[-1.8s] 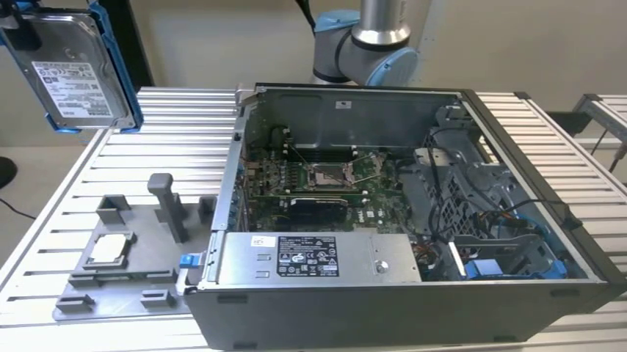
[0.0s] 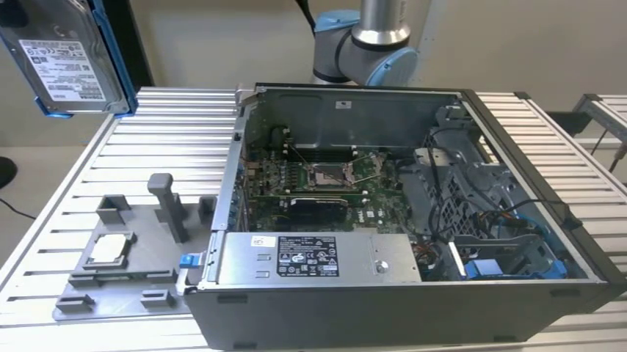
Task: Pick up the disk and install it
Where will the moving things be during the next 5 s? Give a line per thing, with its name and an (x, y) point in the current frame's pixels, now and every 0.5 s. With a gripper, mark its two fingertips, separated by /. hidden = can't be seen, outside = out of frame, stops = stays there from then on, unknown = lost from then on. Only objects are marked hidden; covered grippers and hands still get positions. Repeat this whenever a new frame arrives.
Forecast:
hard disk in blue caddy: (59, 47) (59, 47) (61, 47) (64, 47) (68, 48) (72, 48) (76, 48) (80, 48) (84, 48) (89, 48) (95, 48)
gripper: (25, 19)/(25, 19) (25, 19)/(25, 19) (28, 19)/(28, 19) (32, 19)/(32, 19) (36, 19)/(36, 19) (40, 19)/(40, 19) (44, 20)/(44, 20) (48, 20)/(48, 20) (54, 20)/(54, 20) (61, 20)/(61, 20) (68, 20)/(68, 20)

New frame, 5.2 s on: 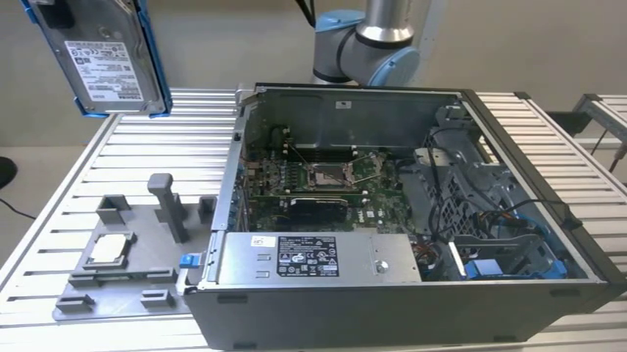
hard disk in blue caddy: (97, 48) (97, 47) (96, 44) (97, 44) (100, 44) (105, 44) (110, 44) (115, 44) (119, 44) (124, 44) (134, 45)
gripper: (70, 20)/(70, 20) (70, 19)/(70, 19) (69, 15)/(69, 15) (69, 15)/(69, 15) (73, 15)/(73, 15) (79, 15)/(79, 15) (84, 16)/(84, 16) (89, 16)/(89, 16) (94, 16)/(94, 16) (99, 16)/(99, 16) (106, 16)/(106, 16)

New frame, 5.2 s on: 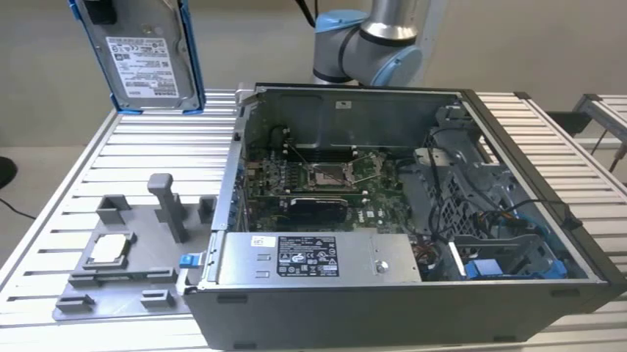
hard disk in blue caddy: (137, 45) (155, 46) (169, 47) (182, 49) (195, 52) (206, 54) (218, 56) (229, 58) (240, 60) (252, 63) (263, 65)
gripper: (111, 16)/(111, 16) (128, 17)/(128, 17) (145, 20)/(145, 20) (158, 23)/(158, 23) (170, 25)/(170, 25) (184, 27)/(184, 27) (195, 28)/(195, 28) (206, 31)/(206, 31) (218, 33)/(218, 33) (230, 36)/(230, 36) (242, 39)/(242, 39)

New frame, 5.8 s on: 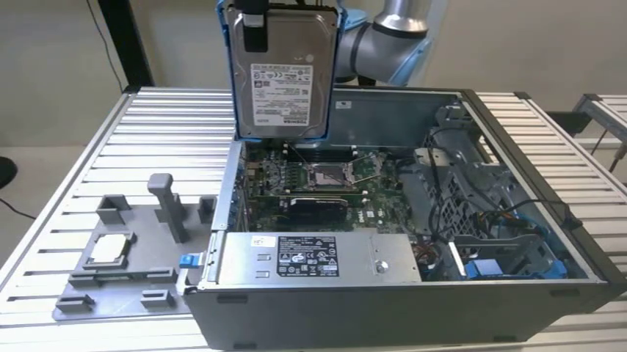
hard disk in blue caddy: (282, 69) (294, 74) (305, 78) (316, 82) (327, 87) (333, 90) (335, 91) (340, 96) (348, 104) (357, 114) (367, 124)
gripper: (260, 43)/(260, 43) (271, 47)/(271, 47) (282, 51)/(282, 51) (294, 56)/(294, 56) (304, 60)/(304, 60) (310, 63)/(310, 63) (311, 63)/(311, 63) (316, 68)/(316, 68) (324, 76)/(324, 76) (332, 86)/(332, 86) (341, 95)/(341, 95)

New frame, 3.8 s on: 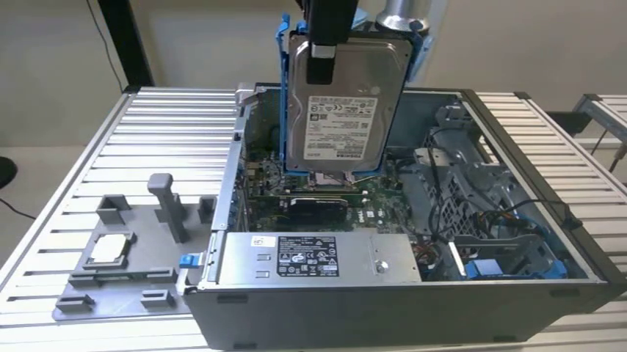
hard disk in blue caddy: (344, 101) (353, 110) (363, 120) (373, 130) (387, 138) (409, 143) (437, 147) (465, 150) (489, 153) (507, 155) (511, 155)
gripper: (320, 73)/(320, 73) (328, 82)/(328, 82) (338, 91)/(338, 91) (348, 101)/(348, 101) (356, 111)/(356, 111) (380, 114)/(380, 114) (409, 118)/(409, 118) (438, 123)/(438, 123) (463, 126)/(463, 126) (482, 128)/(482, 128) (486, 128)/(486, 128)

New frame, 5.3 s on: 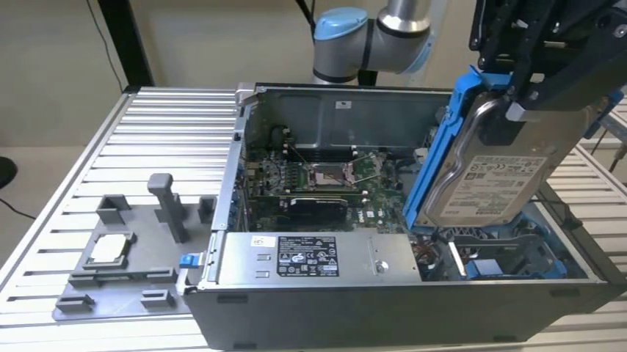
hard disk in blue caddy: (512, 155) (514, 155) (515, 155) (517, 155) (518, 155) (522, 157) (530, 160) (543, 166) (563, 174) (579, 181) (581, 182)
gripper: (486, 128)/(486, 128) (487, 128)/(487, 128) (492, 128)/(492, 128) (492, 129)/(492, 129) (492, 128)/(492, 128) (493, 129)/(493, 129) (500, 132)/(500, 132) (516, 139)/(516, 139) (537, 149)/(537, 149) (554, 156)/(554, 156) (555, 159)/(555, 159)

